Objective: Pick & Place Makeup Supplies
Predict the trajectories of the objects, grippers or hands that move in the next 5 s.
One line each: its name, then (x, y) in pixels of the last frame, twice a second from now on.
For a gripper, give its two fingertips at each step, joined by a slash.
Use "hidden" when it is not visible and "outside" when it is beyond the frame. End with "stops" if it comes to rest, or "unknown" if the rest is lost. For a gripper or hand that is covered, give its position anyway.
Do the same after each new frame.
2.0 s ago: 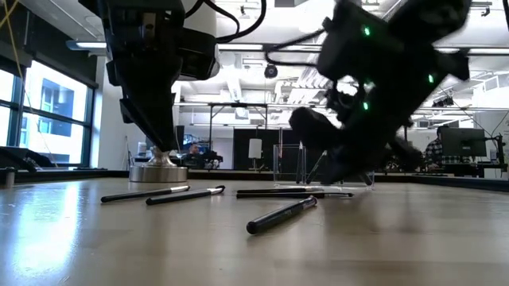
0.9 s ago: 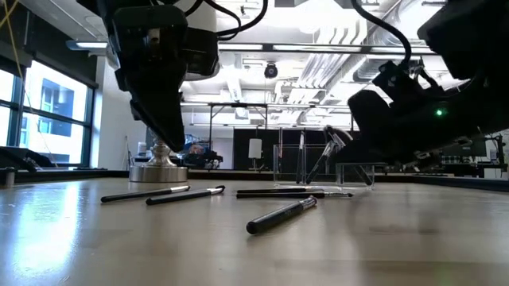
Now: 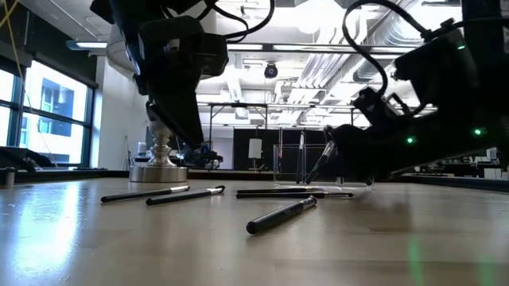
slim black makeup brush: (280, 191) (275, 188) (271, 188) (265, 189) (263, 189) (265, 181) (267, 170) (273, 150) (295, 93) (317, 37) (301, 40)
robot's left gripper: (198, 147)/(200, 143) (198, 147)/(200, 142) (222, 145)/(225, 144) (244, 168)/(251, 168) (251, 196)/(261, 198) (249, 200)/(250, 200) (251, 199)/(252, 199) (281, 146)/(281, 146) (321, 44)/(321, 44) (328, 35)/(328, 35) (306, 37)/(306, 37)
robot's right gripper: (319, 171)/(319, 171) (311, 198)/(311, 198) (307, 201)/(307, 201) (304, 199)/(304, 199) (302, 197)/(302, 197) (297, 192)/(297, 192) (322, 140)/(323, 141) (403, 113)/(403, 118) (397, 78)/(397, 78) (400, 37)/(400, 38) (394, 31)/(394, 34)

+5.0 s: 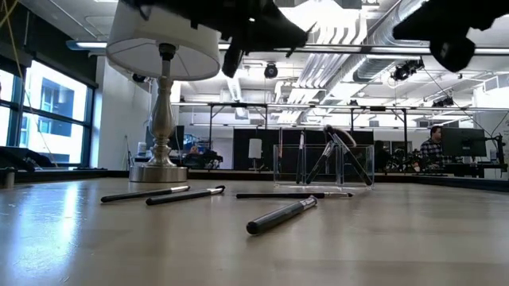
slim black makeup brush: (301, 40) hidden hidden hidden (304, 2) (304, 5) (311, 4) (315, 2) (313, 3) (318, 5) (321, 5)
robot's left gripper: (306, 37)/(306, 37) outside outside outside outside (312, 8)/outside (313, 8)/outside (318, 0)/outside (339, 9)/outside (339, 11)/outside (340, 7)/(341, 5)
robot's right gripper: (394, 31)/(394, 34) outside/(338, 6) outside outside outside outside outside outside outside outside outside

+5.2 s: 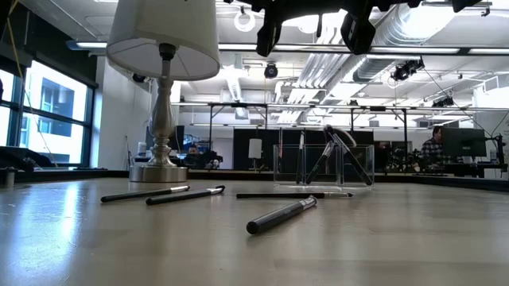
slim black makeup brush: (321, 5) (320, 11) (320, 37) (316, 68) (302, 99) (300, 134) (297, 153) stops
robot's left gripper: (341, 5)/(342, 2) (339, 9)/(340, 8) (332, 32)/(333, 31) (326, 76)/(327, 76) (309, 104)/(310, 104) (308, 127)/(311, 126) (310, 116)/(314, 115) (329, 60)/(333, 59) (329, 52)/(336, 47) (285, 90)/(293, 85) (249, 136)/(249, 135)
robot's right gripper: outside outside (411, 7)/(402, 27) (420, 72)/(414, 89) (410, 85)/(406, 102) (400, 86)/(397, 102) (399, 84)/(397, 100) (401, 82)/(398, 98) (400, 81)/(397, 98) (395, 73)/(392, 90) (381, 70)/(381, 71)

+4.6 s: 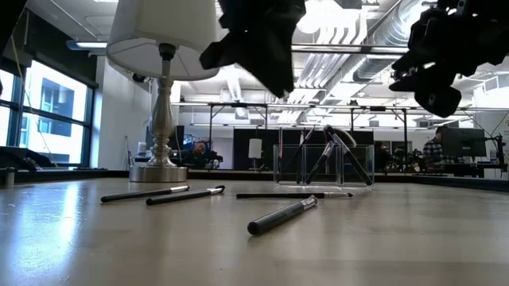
black brush with silver ferrule: (146, 194) (146, 194) (146, 194) (146, 194) (146, 194) (146, 194) (150, 192) (158, 173) (191, 117) (242, 41) (265, 4)
robot's left gripper: (282, 97)/(290, 94) (235, 145)/(235, 145) (180, 119)/(180, 119) (189, 130)/(190, 129) (217, 143)/(224, 140) (220, 176)/(228, 174) (215, 193)/(221, 193) (218, 185)/(218, 185) (243, 101)/(243, 101) (282, 5)/(282, 5) outside
robot's right gripper: (394, 68)/(391, 86) (375, 70)/(375, 72) (331, 68)/(331, 68) (342, 107)/(342, 107) (347, 112)/(347, 112) (347, 111)/(348, 112) (347, 111)/(347, 111) (345, 110)/(345, 111) (332, 101)/(333, 102) (275, 24)/(282, 41) outside

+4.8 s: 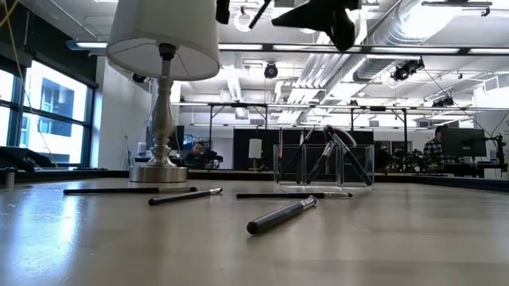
black brush with silver ferrule: (265, 5) (266, 3) (268, 2) (271, 4) (304, 23) (322, 68) (315, 106) (313, 135) (314, 148) (314, 151) (313, 153)
robot's left gripper: outside outside outside outside outside outside outside outside outside (231, 7)/outside (243, 19)/(247, 8)
robot's right gripper: outside/(273, 21) outside outside outside (286, 8)/(287, 9) (317, 74)/(317, 75) (307, 112)/(308, 112) (306, 128)/(308, 129) (306, 118)/(309, 119) (336, 68)/(337, 68) (368, 67)/(368, 67)

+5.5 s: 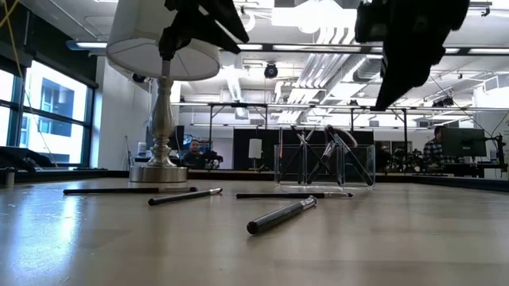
fine-tipped black makeup brush: (294, 195) (294, 195) (294, 195) (294, 195) (294, 195) (292, 195) (300, 182) (304, 178) stops
robot's left gripper: (241, 52)/(248, 42) (244, 80)/(254, 69) (262, 90)/(272, 81) (266, 92)/(274, 83) (268, 90)/(276, 81) (272, 89)/(281, 80) (276, 93)/(284, 88) (288, 126)/(294, 124) (296, 146)/(302, 145) (301, 170)/(306, 170) (288, 198)/(292, 199)
robot's right gripper: (380, 109)/(379, 109) (379, 131)/(378, 131) (382, 158)/(374, 158) (376, 180)/(368, 179) (358, 210)/(351, 206) (356, 216)/(356, 215) (349, 194)/(349, 194) (354, 188)/(354, 188) (354, 187)/(354, 187) (355, 183)/(355, 183) (361, 184)/(361, 184)

